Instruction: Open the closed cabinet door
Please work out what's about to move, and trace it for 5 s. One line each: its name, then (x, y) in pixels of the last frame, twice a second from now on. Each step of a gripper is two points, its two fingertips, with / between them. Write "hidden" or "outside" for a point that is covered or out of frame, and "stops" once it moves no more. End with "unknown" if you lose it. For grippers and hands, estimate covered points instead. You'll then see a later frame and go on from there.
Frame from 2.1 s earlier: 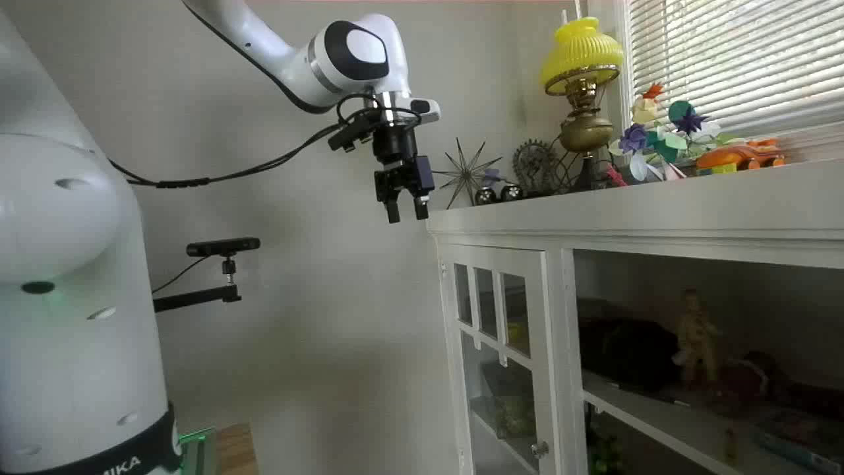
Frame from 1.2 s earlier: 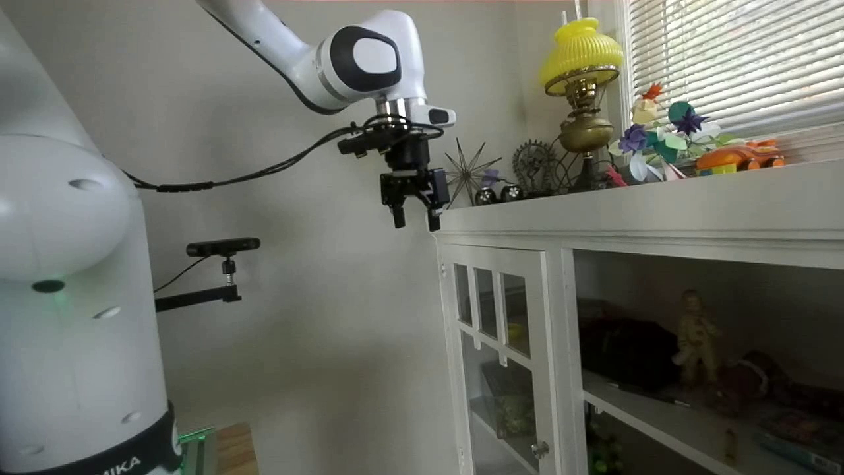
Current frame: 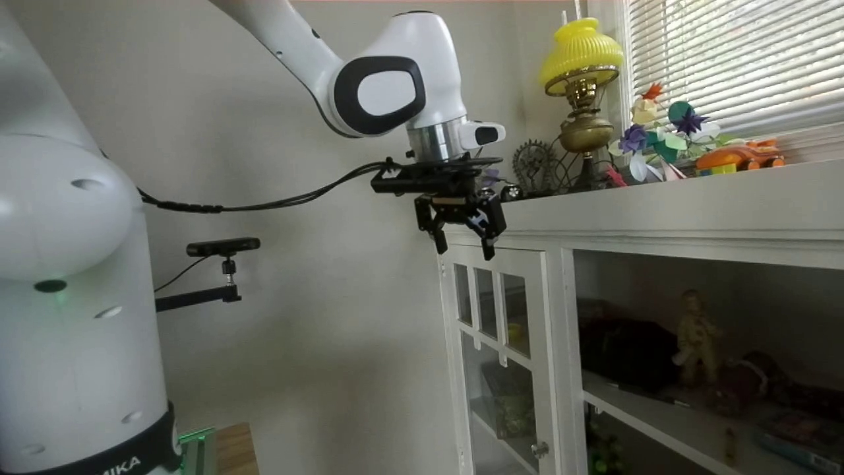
gripper: (489, 257)/(446, 252) (503, 259)/(459, 258) (516, 256)/(469, 258) (537, 256)/(488, 260) (544, 259)/(497, 265) (541, 276)/(496, 280) (547, 288)/(503, 292) (550, 290)/(506, 294) (544, 290)/(502, 292) (544, 290)/(501, 292) (536, 286)/(494, 287)

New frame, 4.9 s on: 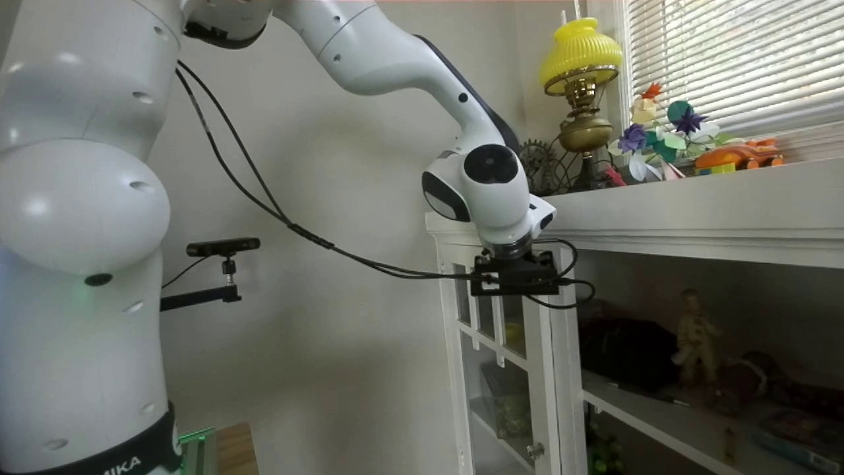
white glass-paned cabinet door: (501, 369) (489, 370) (474, 370) (456, 371) (431, 372) (416, 372) stops
gripper: (538, 287)/(496, 288) (512, 286)/(469, 287) (484, 290)/(440, 291) (452, 294)/(409, 297) (404, 303)/(362, 307) (367, 300)/(325, 305) (374, 252)/(333, 257) (422, 191)/(379, 199) (421, 226)/(381, 231) (411, 266)/(394, 268) (399, 273)/(398, 273)

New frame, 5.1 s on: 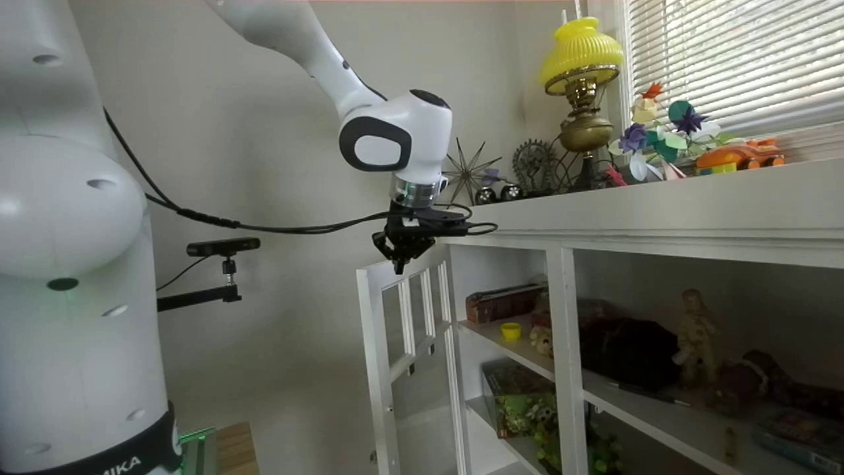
white glass-paned cabinet door: (413, 372) (412, 372) (406, 372) (398, 372) (388, 370) (379, 369) stops
gripper: (398, 273)/(398, 273) (390, 273)/(390, 273) (378, 274)/(377, 274) (365, 274)/(365, 274) (349, 278)/(348, 278) (339, 283)/(339, 283) (339, 280)/(339, 280) stops

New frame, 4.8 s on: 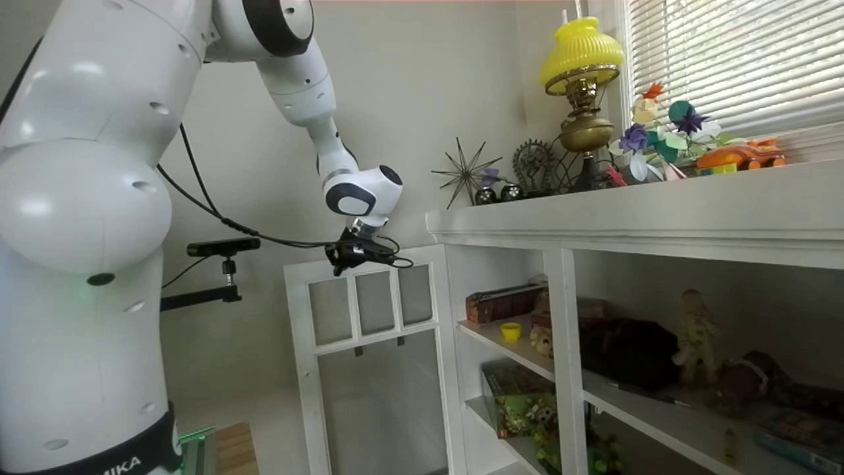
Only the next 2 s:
gripper: (336, 274)/(336, 274) (344, 277)/(344, 277) (376, 265)/(375, 265) (391, 226)/(374, 225) (401, 220)/(366, 215)

